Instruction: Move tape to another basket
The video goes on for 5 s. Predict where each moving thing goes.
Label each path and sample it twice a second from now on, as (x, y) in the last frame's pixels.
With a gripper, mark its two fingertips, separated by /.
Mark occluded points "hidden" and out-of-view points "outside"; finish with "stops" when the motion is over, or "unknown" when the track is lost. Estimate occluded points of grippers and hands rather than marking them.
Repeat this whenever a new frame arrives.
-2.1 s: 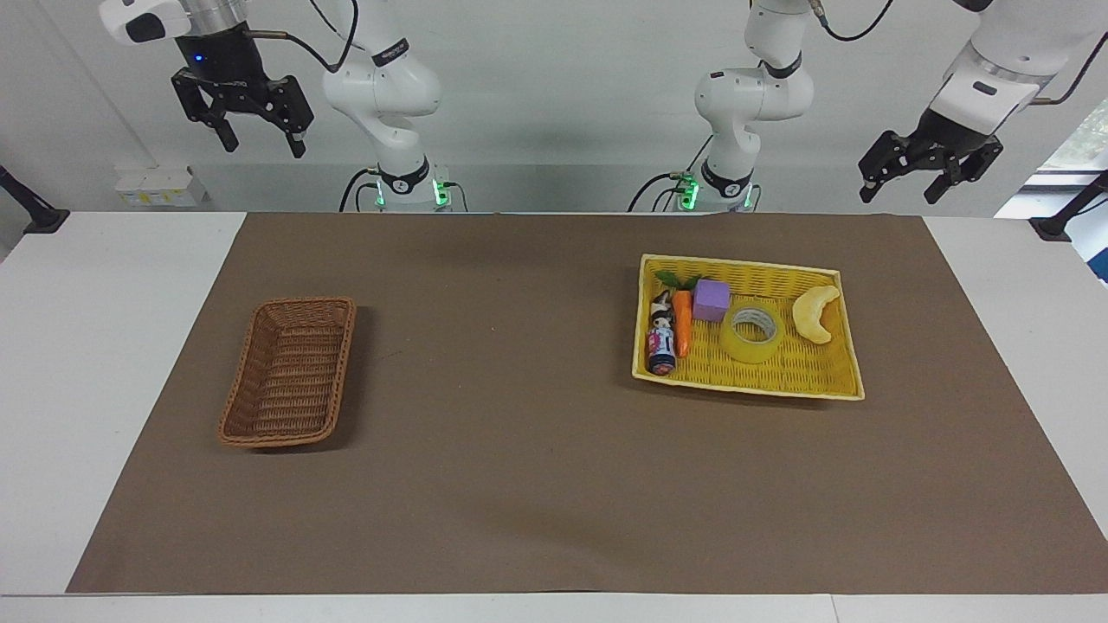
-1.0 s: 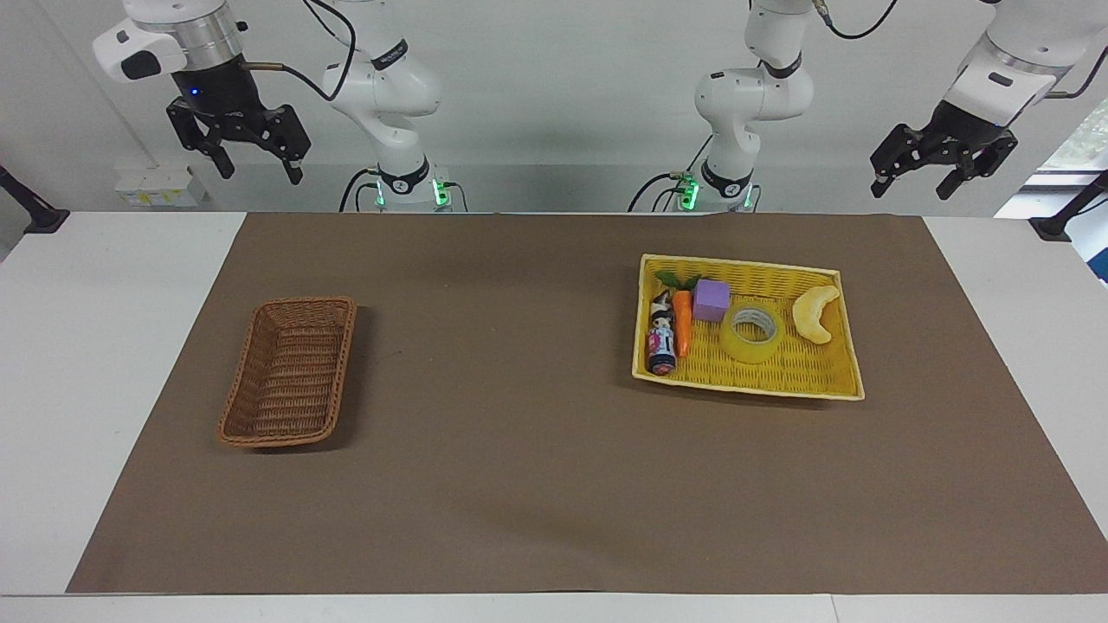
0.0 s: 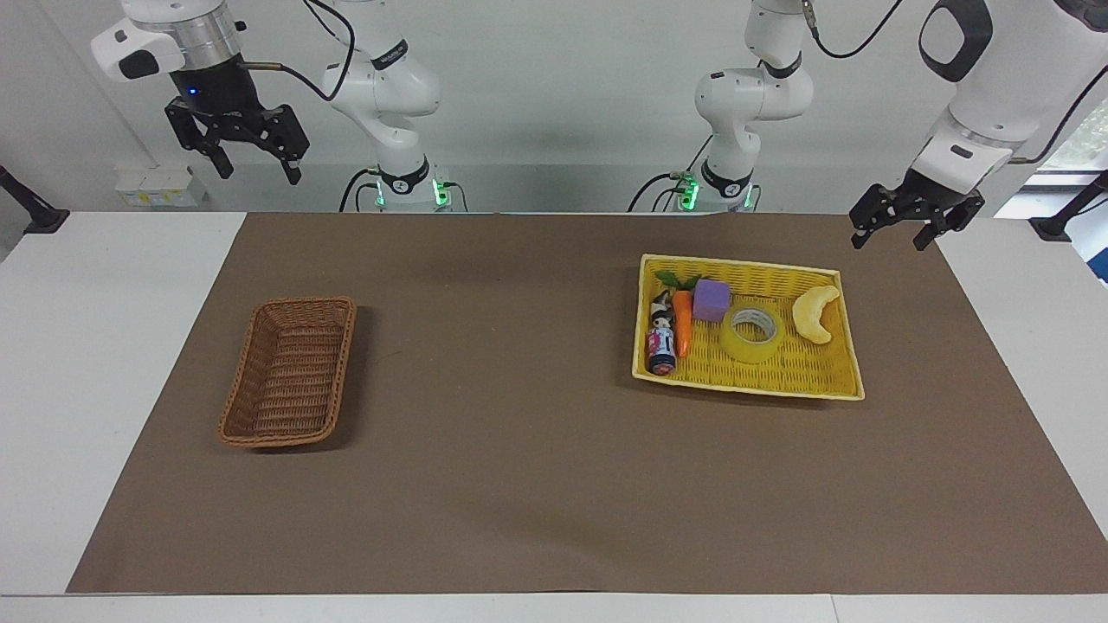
yellow tape roll: (751, 332) (751, 332) (751, 332) (751, 332) (754, 337) (767, 331) (779, 301) (682, 281) (603, 267) (557, 251) (539, 242)
robot's left gripper: (861, 243)/(919, 244) (842, 284)/(896, 284) (809, 320)/(857, 318) (764, 345)/(801, 344) (770, 347)/(781, 346) (785, 339)/(796, 339) (801, 307)/(814, 307) (700, 290)/(712, 290) (609, 277)/(620, 280) (571, 268)/(582, 272) (552, 259)/(563, 264)
robot's right gripper: (230, 173)/(293, 179) (230, 173)/(293, 179) (230, 173)/(293, 179) (230, 173)/(293, 179) (230, 173)/(293, 179) (230, 173)/(293, 179) (230, 173)/(293, 179) (230, 173)/(293, 179) (250, 175)/(313, 177) (397, 197)/(456, 177) (462, 232)/(514, 202)

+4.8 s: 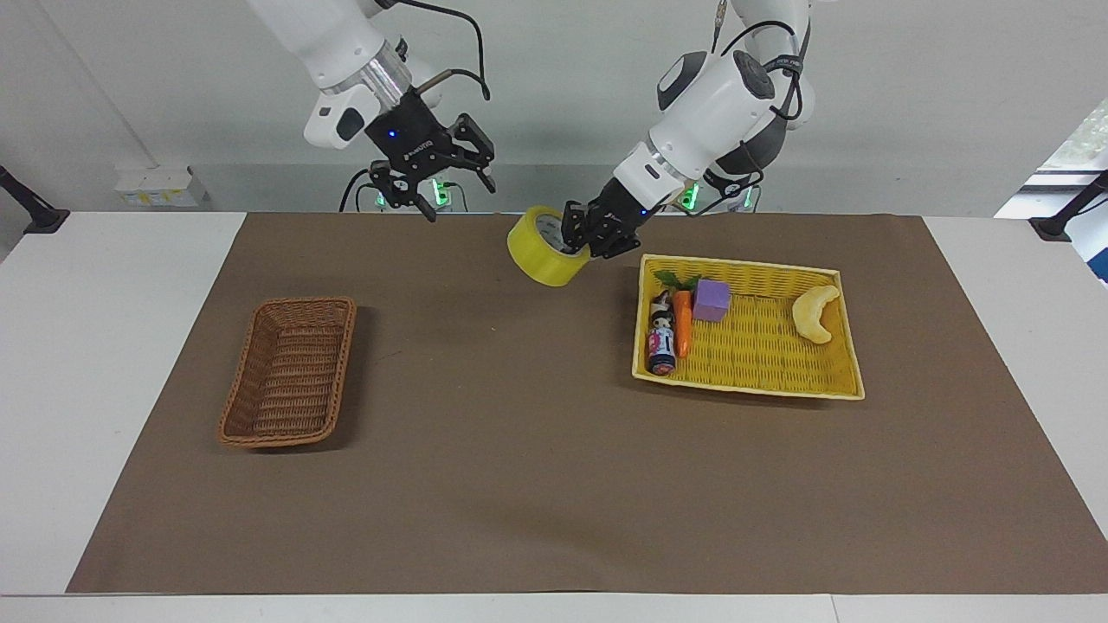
yellow tape roll: (547, 246) (523, 235) (511, 234) (479, 237) (398, 255) (332, 309) (295, 360) (293, 370) (290, 380) (284, 384) (279, 388)
robot's left gripper: (561, 263)/(572, 267) (537, 253)/(548, 259) (523, 250)/(533, 256) (509, 229)/(539, 247) (574, 219)/(613, 238) (696, 263)/(741, 269) (805, 262)/(863, 266) (849, 262)/(910, 264) stops
robot's right gripper: (437, 216)/(491, 190) (473, 242)/(524, 210) (485, 243)/(513, 223) (471, 244)/(471, 244) (395, 261)/(395, 261) (327, 315)/(327, 315) (290, 368)/(290, 368) (288, 377)/(288, 377) (280, 388)/(299, 380) (243, 392)/(283, 376) (205, 375)/(260, 360)

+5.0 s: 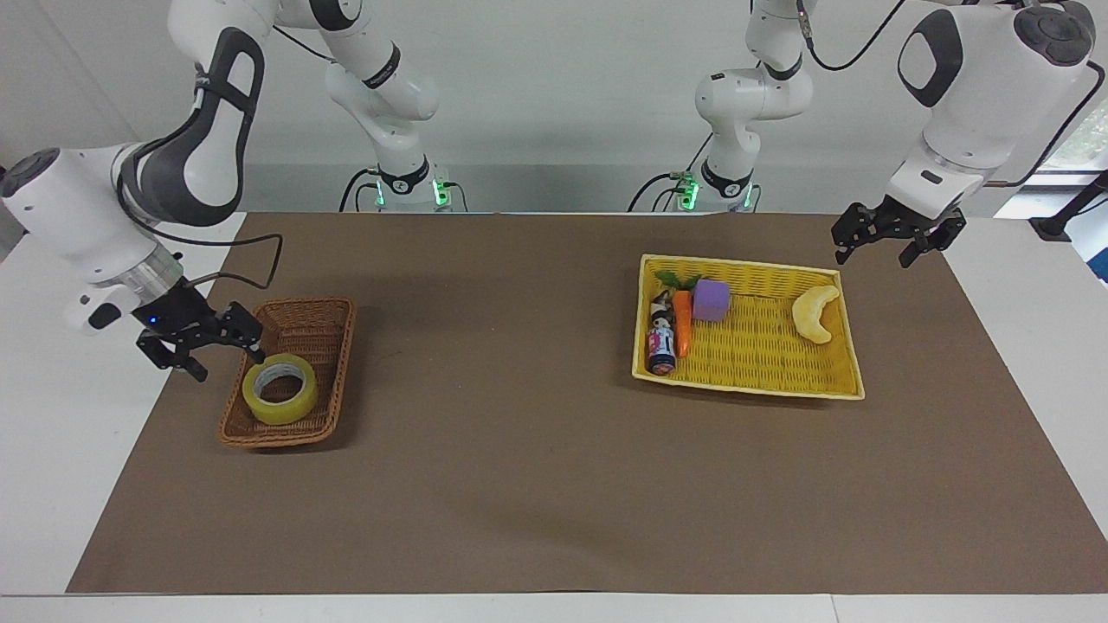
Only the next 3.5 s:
robot's right gripper: (205, 377)/(259, 361) (227, 327)/(285, 322) (299, 268)/(356, 272) (260, 202)/(321, 211) (243, 197)/(306, 202) (250, 183)/(314, 189) stops

